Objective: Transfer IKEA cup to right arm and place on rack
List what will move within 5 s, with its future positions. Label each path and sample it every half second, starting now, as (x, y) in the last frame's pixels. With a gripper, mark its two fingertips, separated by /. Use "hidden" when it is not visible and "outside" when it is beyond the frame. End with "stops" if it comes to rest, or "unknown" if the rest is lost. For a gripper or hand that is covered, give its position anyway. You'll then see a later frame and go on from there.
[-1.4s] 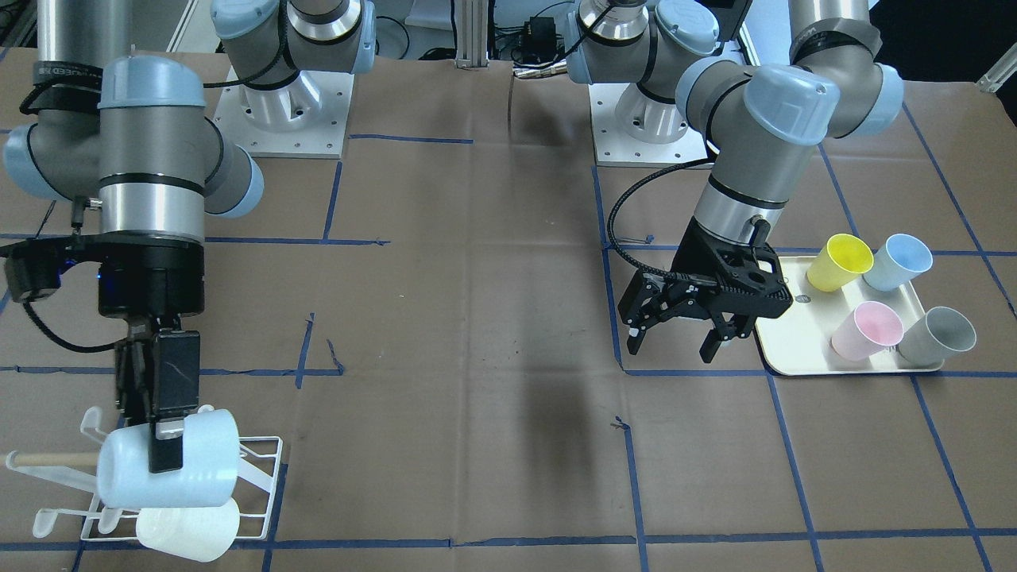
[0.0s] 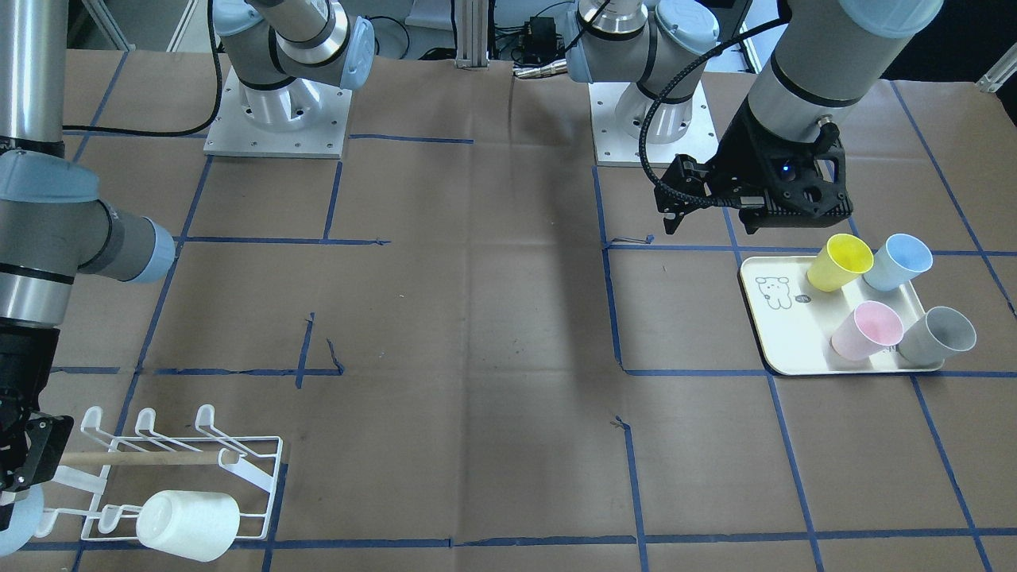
pale blue cup: (2, 520) (6, 520) (10, 521) (15, 521) (30, 523) (52, 525) (69, 528) stops
robot's right gripper: outside (9, 533)/outside (6, 533)/outside (12, 534)/outside (22, 532)/outside (43, 527)/outside (55, 524)/outside (13, 529)/outside (53, 505)/outside (153, 432)/(50, 432) (270, 307)/(178, 309)

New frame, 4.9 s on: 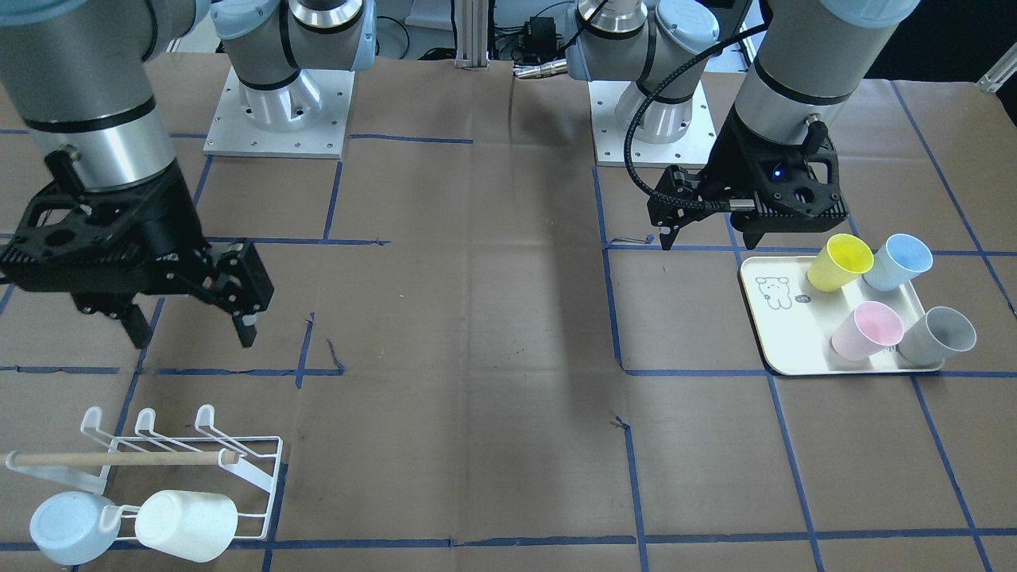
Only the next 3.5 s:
robot's right gripper: (249, 338)/(153, 340) (299, 241)/(214, 239) (298, 228)/(213, 225) (292, 214)/(208, 209) (295, 191)/(213, 185) stops

